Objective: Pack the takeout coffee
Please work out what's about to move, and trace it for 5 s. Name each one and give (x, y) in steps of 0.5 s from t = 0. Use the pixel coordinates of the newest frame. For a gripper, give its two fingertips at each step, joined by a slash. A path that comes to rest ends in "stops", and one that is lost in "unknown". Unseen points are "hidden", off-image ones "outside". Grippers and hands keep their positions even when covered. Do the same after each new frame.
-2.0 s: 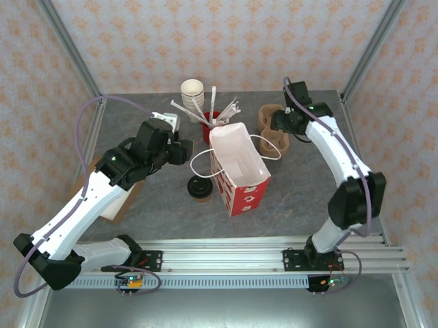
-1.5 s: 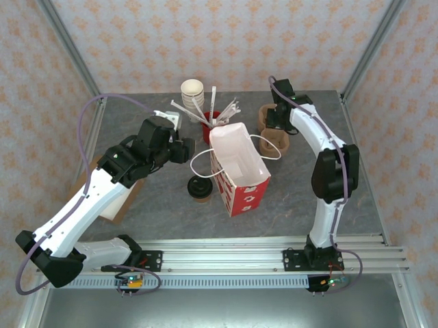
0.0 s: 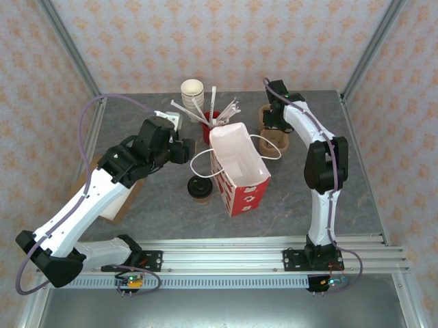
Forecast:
brown pulp cup carrier: (274, 130) (279, 119) (281, 102) (264, 117) (247, 133) (237, 145) (239, 151) (244, 155) (243, 159) (242, 161) (242, 162)
red and white paper bag: (239, 169) (239, 169) (239, 169) (238, 170) (237, 171) (237, 172) (238, 172) (240, 174) (241, 178) stops
robot's left gripper: (171, 140)/(190, 143) (171, 142)/(190, 145) (187, 137)/(205, 139) (202, 135)/(215, 136) (202, 139)/(212, 140) stops
robot's right gripper: (270, 126)/(277, 127) (276, 117)/(282, 117) (278, 102)/(285, 101) (242, 135)/(248, 133) (239, 142)/(244, 141) (234, 142)/(239, 141) (236, 149)/(241, 148) (239, 155)/(244, 153) (241, 159)/(246, 157) stops

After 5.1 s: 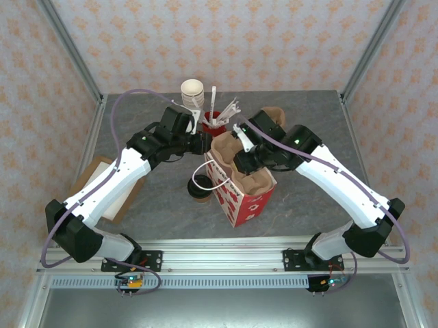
brown pulp cup carrier: (242, 163) (245, 165) (246, 167) (246, 168) (247, 169) (247, 170) (246, 171) (246, 175) hidden hidden hidden
red and white paper bag: (240, 180) (241, 180) (242, 180) (242, 181) (242, 181) (242, 181) (243, 179) (245, 177) (245, 177) (245, 176) (248, 173)
robot's left gripper: (201, 139)/(210, 140) (201, 139)/(210, 140) (202, 139)/(211, 140) (202, 139)/(211, 141) (203, 140)/(212, 141) (203, 140)/(212, 141) (201, 138)/(215, 140) (185, 127)/(205, 128) (176, 129)/(197, 129) (176, 131)/(196, 131) (175, 134)/(195, 135)
robot's right gripper: (239, 164)/(244, 161) (243, 167)/(247, 164) (244, 168)/(248, 165) (244, 168)/(248, 165) (244, 169)/(248, 166) (244, 170)/(249, 167) (242, 173)/(247, 170) (241, 174)/(247, 170) (239, 185)/(245, 181) (237, 191)/(245, 187) (234, 182)/(251, 173)

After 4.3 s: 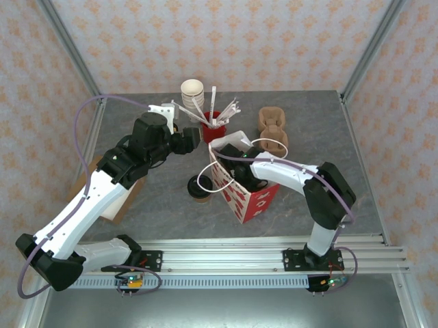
red and white paper bag: (244, 177) (247, 174) (250, 171) (251, 169) (251, 169) (252, 167) stops
robot's left gripper: (176, 130)/(196, 131) (176, 132)/(196, 132) (174, 136)/(195, 137) (164, 139)/(185, 139) (118, 157)/(137, 148) (128, 160)/(145, 151) (133, 160)/(149, 151) (133, 160)/(149, 151) (135, 162)/(151, 154) stops
robot's right gripper: (238, 190)/(245, 187) (235, 189)/(248, 182) (235, 169)/(253, 160) (228, 145)/(249, 134) (178, 193)/(192, 175) (189, 188)/(206, 171) (193, 192)/(208, 176) (194, 192)/(207, 178) stops

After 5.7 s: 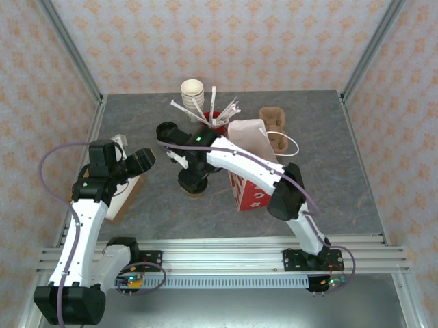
red and white paper bag: (253, 165) (253, 165) (253, 165) (253, 167) (253, 170) (252, 172) stops
coffee cup with black lid: (195, 184) (222, 161) (249, 137) (259, 136) (256, 150) (255, 160) (255, 167) (256, 174) (257, 177) (257, 180) (257, 182)
robot's left gripper: (135, 164)/(151, 155) (131, 150)/(147, 141) (191, 122)/(208, 124) (227, 113)/(238, 121) (235, 124)/(241, 128) (225, 138)/(231, 142) (222, 134)/(231, 139) (221, 132)/(231, 137) stops
robot's right gripper: (191, 187)/(202, 175) (188, 160)/(201, 148) (247, 129)/(264, 124) (263, 138)/(281, 135) (258, 148)/(276, 144) (252, 161)/(268, 155) (252, 168)/(267, 161) (251, 174)/(266, 166) (253, 179)/(268, 171) (252, 182)/(266, 174) (251, 184)/(265, 177)

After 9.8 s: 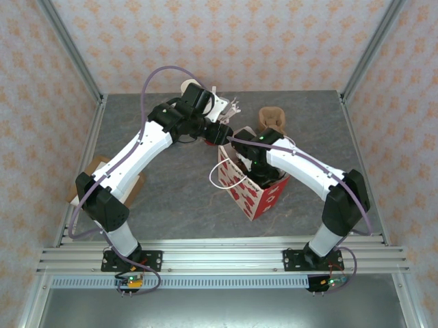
robot's left gripper: (219, 131)/(230, 136) (219, 131)/(230, 136) (219, 131)/(230, 136) (218, 132)/(229, 137) (218, 128)/(230, 134) (218, 125)/(231, 132) (200, 110)/(217, 115) (160, 110)/(176, 104) (174, 101)/(180, 98) (177, 100)/(177, 100) (154, 87)/(154, 87)
robot's right gripper: (253, 192)/(266, 184) (253, 192)/(265, 185) (253, 193)/(266, 186) (253, 193)/(266, 187) (248, 189)/(268, 179) (242, 175)/(264, 164) (242, 160)/(265, 150) (232, 136)/(254, 126) (232, 137)/(255, 127) (233, 138)/(256, 129) (250, 127)/(277, 121)

